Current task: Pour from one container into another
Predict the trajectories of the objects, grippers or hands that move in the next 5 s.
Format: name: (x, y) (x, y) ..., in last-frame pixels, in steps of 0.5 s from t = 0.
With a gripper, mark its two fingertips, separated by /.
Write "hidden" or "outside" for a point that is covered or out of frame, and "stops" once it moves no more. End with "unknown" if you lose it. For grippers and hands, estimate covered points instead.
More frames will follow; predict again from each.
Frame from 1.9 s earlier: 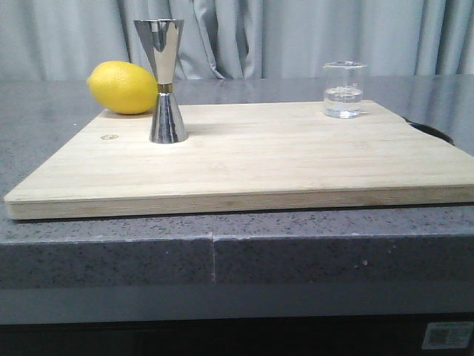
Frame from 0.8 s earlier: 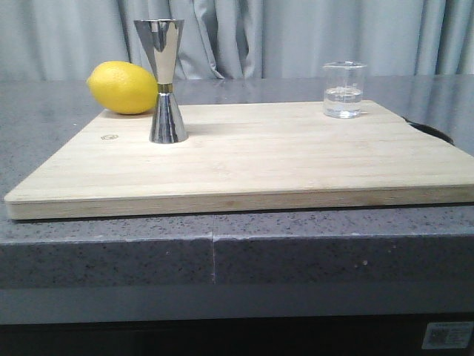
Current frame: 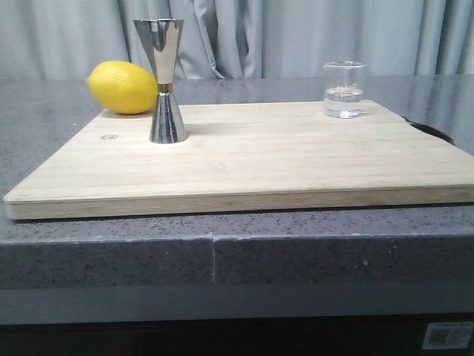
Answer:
robot's left gripper: outside outside outside outside outside outside outside outside (87, 54)/(101, 43) (120, 80)/(134, 83) (174, 85)/(188, 92)

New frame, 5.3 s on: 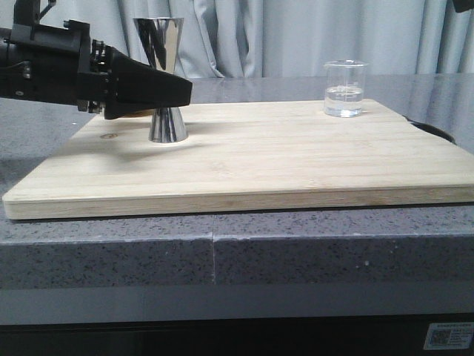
steel jigger: (164, 80) (164, 81) (165, 81) (165, 73) (168, 54) (174, 45) (174, 44) (185, 45) (191, 46) stops
robot's left gripper: (177, 85)/(190, 91) (180, 87)/(186, 89) (182, 87)/(185, 89) (181, 87)/(184, 88) (178, 57)/(181, 57) (189, 47)/(192, 47) (189, 44)/(193, 44) (197, 45)/(200, 44) (206, 45)/(210, 44) stops
robot's right gripper: outside outside outside outside (472, 52)/outside (378, 81)/(433, 75) (334, 71)/(382, 66) (318, 80)/(363, 75) (311, 81)/(354, 75) (315, 92)/(352, 87) (321, 91)/(346, 87)

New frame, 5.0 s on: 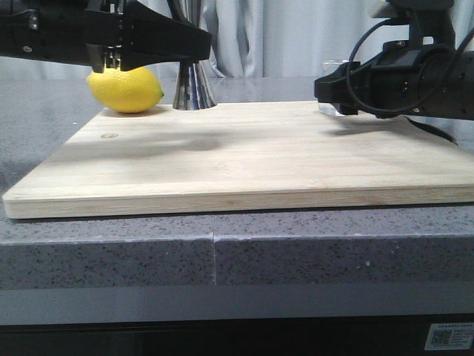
steel jigger: (191, 46) (196, 47) (217, 37) (238, 38) (258, 38) (266, 44) (265, 48) (265, 49) stops
small clear glass beaker: (340, 88) (342, 70) (369, 0) hidden hidden hidden hidden hidden hidden hidden hidden
robot's left gripper: (206, 45)/(210, 44) (212, 45)/(216, 44) (234, 31)/(237, 31) (265, 23)/(269, 23) (288, 23)/(293, 23) (286, 28)/(291, 27) (285, 40)/(290, 39) (285, 40)/(290, 40) (284, 43)/(289, 42) stops
robot's right gripper: (321, 91)/(346, 87) (322, 76)/(348, 72) outside outside outside outside outside outside outside outside outside

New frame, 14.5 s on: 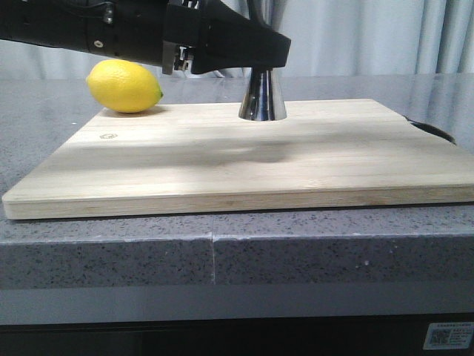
robot's right gripper: outside outside outside outside outside outside outside outside outside outside (337, 12)/(354, 6)

